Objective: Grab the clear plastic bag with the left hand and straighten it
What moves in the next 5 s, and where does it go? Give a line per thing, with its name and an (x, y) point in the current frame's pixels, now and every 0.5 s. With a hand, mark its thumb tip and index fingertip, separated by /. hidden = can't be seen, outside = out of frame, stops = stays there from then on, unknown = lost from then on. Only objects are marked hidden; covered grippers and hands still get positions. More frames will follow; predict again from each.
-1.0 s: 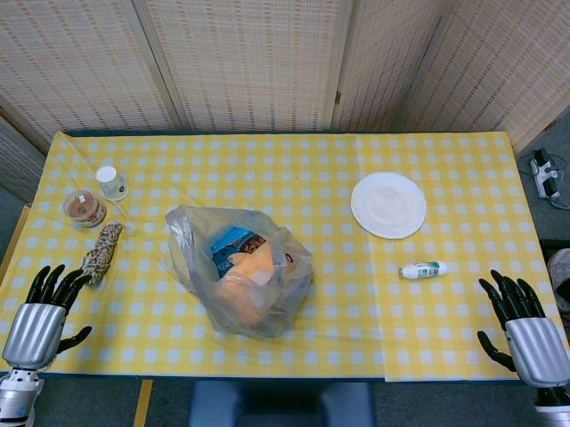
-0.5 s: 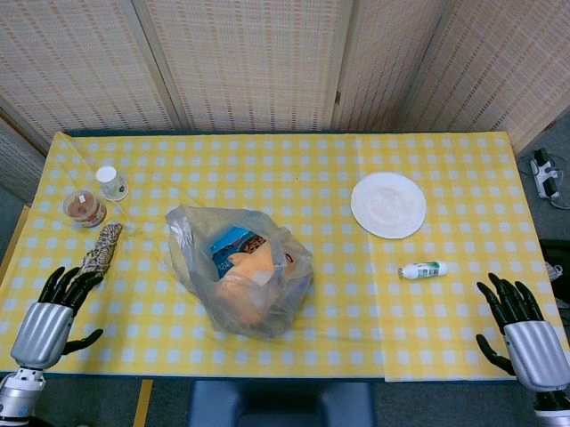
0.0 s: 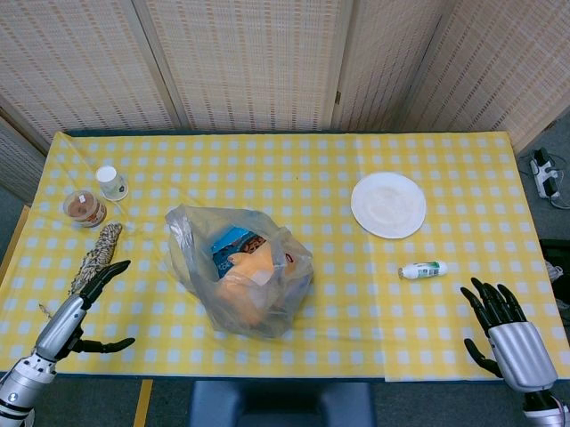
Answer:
clear plastic bag with items: (241, 270) (241, 270) (241, 270) (242, 270) (245, 270) (251, 272) stops
left robot hand: (134, 340)/(130, 262) (152, 349)/(171, 258) (168, 336)/(195, 245) (183, 333)/(215, 245) (208, 334)/(246, 251) (233, 340)/(273, 263) (248, 349)/(292, 276) (259, 357)/(307, 284) (273, 350)/(309, 291) (286, 331)/(288, 310) (279, 288)/(263, 289)
right robot hand: (466, 340)/(461, 288) (464, 343)/(458, 291) (464, 343)/(458, 292) (466, 340)/(461, 288) (472, 338)/(468, 286) (475, 340)/(471, 287) (476, 341)/(474, 288) stops

